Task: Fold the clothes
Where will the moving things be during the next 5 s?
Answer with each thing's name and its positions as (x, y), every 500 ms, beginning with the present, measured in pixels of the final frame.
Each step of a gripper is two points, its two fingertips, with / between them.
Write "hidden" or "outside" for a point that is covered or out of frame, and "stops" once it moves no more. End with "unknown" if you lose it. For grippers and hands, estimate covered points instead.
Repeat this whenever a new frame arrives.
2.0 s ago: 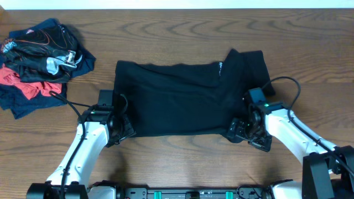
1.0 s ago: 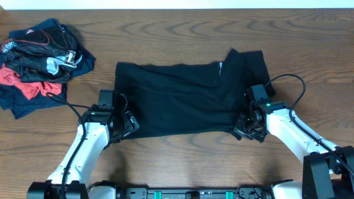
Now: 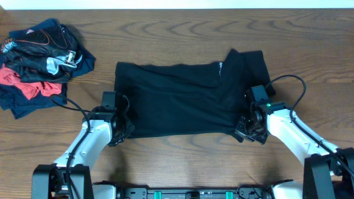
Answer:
black t-shirt: (193, 97) (193, 94) (192, 87) (191, 82) stops
robot's left gripper: (124, 133)/(125, 133) (124, 125)/(124, 124) (122, 110)/(123, 109) (117, 89)/(117, 88) (117, 90)/(118, 89) (118, 88)/(119, 87) (119, 88)/(119, 88) (118, 87)/(120, 87) (113, 87)/(123, 81) (111, 88)/(124, 81) (114, 90)/(122, 86)
robot's right gripper: (243, 135)/(243, 135) (248, 125)/(248, 125) (249, 103)/(249, 103) (247, 98)/(247, 98) (245, 90)/(245, 90) (238, 84)/(238, 84) (237, 77)/(237, 77) (238, 83)/(238, 83) (238, 81)/(239, 81) (228, 68)/(252, 75) (225, 75)/(247, 83)

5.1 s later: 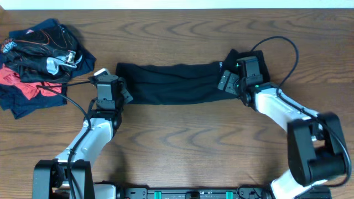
black t-shirt: (191, 82) (191, 82) (191, 82) (191, 82) (191, 82) (191, 82) (191, 82) (191, 82) (191, 82) (185, 82) (181, 82)
robot's left gripper: (116, 90)/(120, 88) (116, 87)/(122, 84) (121, 89)/(126, 86) (122, 79)/(128, 76) (123, 83)/(125, 82) (104, 89)/(115, 76) (110, 94)/(117, 80) (114, 88)/(121, 75) (135, 85)/(139, 79) (126, 85)/(126, 84) (118, 87)/(118, 86)
robot's right gripper: (222, 78)/(244, 86) (220, 70)/(242, 78) (218, 74)/(240, 81) (219, 73)/(242, 80) (232, 79)/(258, 86) (250, 85)/(280, 92) (250, 88)/(280, 94) (250, 88)/(280, 94) (249, 86)/(279, 93) (246, 87)/(276, 94) (245, 87)/(275, 94)

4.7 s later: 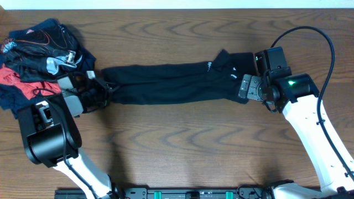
black t-shirt: (181, 82) (180, 82) (191, 81) (201, 80) (207, 80) (210, 80) stops
robot's left gripper: (119, 86)/(119, 85) (121, 84)/(122, 83) (140, 77)/(140, 76) (165, 85)/(166, 85) (182, 81)/(182, 81) (198, 79)/(199, 79) (205, 83)/(225, 81) (190, 81)/(210, 76) (177, 80)/(197, 75) (145, 84)/(166, 76) (143, 84)/(165, 77)
robot's right gripper: (245, 87)/(275, 94) (245, 87)/(274, 94) (243, 88)/(272, 94) (242, 90)/(272, 95) (243, 92)/(273, 96) (243, 92)/(273, 97) (243, 97)/(273, 101) (244, 95)/(275, 99) (250, 96)/(278, 104) (240, 95)/(264, 100) (254, 84)/(275, 92)

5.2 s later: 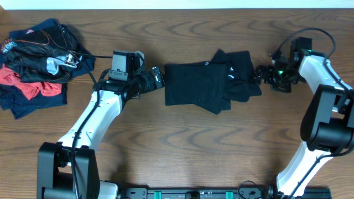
black t-shirt: (212, 81) (212, 81) (211, 83) (217, 87) (223, 91) (218, 92) (210, 92) (208, 92) (210, 91) (214, 87) (216, 87)
robot's left gripper: (143, 84)/(165, 77) (143, 86)/(164, 80) (143, 86)/(164, 80) (143, 86)/(164, 80) (143, 87)/(164, 80) (143, 87)/(164, 80) (145, 91)/(167, 85) (164, 99)/(185, 97) (165, 97)/(185, 94) (165, 97)/(185, 94) (160, 96)/(181, 92)
robot's right gripper: (250, 80)/(270, 86) (229, 72)/(247, 74) (235, 80)/(235, 80) (246, 86)/(246, 86) (252, 90)/(252, 90) (230, 88)/(230, 88) (229, 81)/(229, 81) (229, 81)/(229, 81) (231, 80)/(231, 80) (232, 71)/(232, 71) (237, 71)/(237, 71)

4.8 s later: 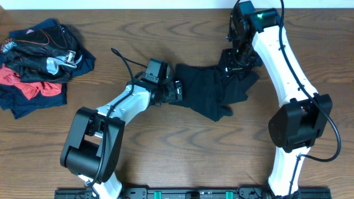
black t-shirt: (216, 87) (216, 87) (207, 90) (197, 94) (196, 95) stops
robot's left gripper: (161, 97)/(182, 93) (159, 96)/(180, 92) (159, 96)/(180, 92) (146, 97)/(167, 89) (143, 97)/(164, 88) (143, 97)/(163, 88) (116, 97)/(133, 83) (111, 99)/(129, 85) (131, 97)/(147, 84) (155, 93)/(172, 83) (155, 93)/(172, 83)
robot's right gripper: (235, 72)/(236, 72) (235, 72)/(236, 72) (208, 78)/(208, 78) (195, 84)/(195, 84) (172, 89)/(196, 82) (165, 85)/(188, 77) (156, 87)/(178, 77) (172, 77)/(198, 67) (195, 86)/(221, 79) (197, 88)/(223, 81) (203, 86)/(227, 85)

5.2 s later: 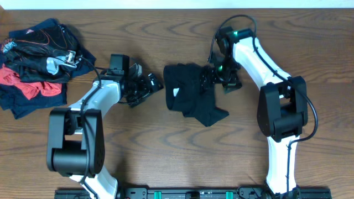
black t-shirt: (194, 94) (193, 95) (192, 95) (192, 95) (194, 95) (200, 96) (202, 87) (167, 66) (96, 47) (46, 60) (39, 69)
robot's left gripper: (144, 99)/(162, 88) (130, 93)/(151, 82) (151, 82)/(168, 72) (160, 93)/(174, 81) (170, 92)/(181, 81) (188, 93)/(196, 87) (194, 78)/(195, 78) (164, 45)/(164, 45) (89, 36)/(89, 36) (18, 58)/(18, 58) (28, 80)/(28, 79)
robot's right gripper: (201, 93)/(223, 93) (197, 94)/(218, 96) (212, 67)/(235, 69) (217, 52)/(243, 52) (214, 47)/(240, 45) (214, 47)/(240, 45) (214, 47)/(240, 45) (214, 47)/(240, 45) (208, 50)/(234, 48) (187, 71)/(212, 65) (183, 76)/(208, 69)

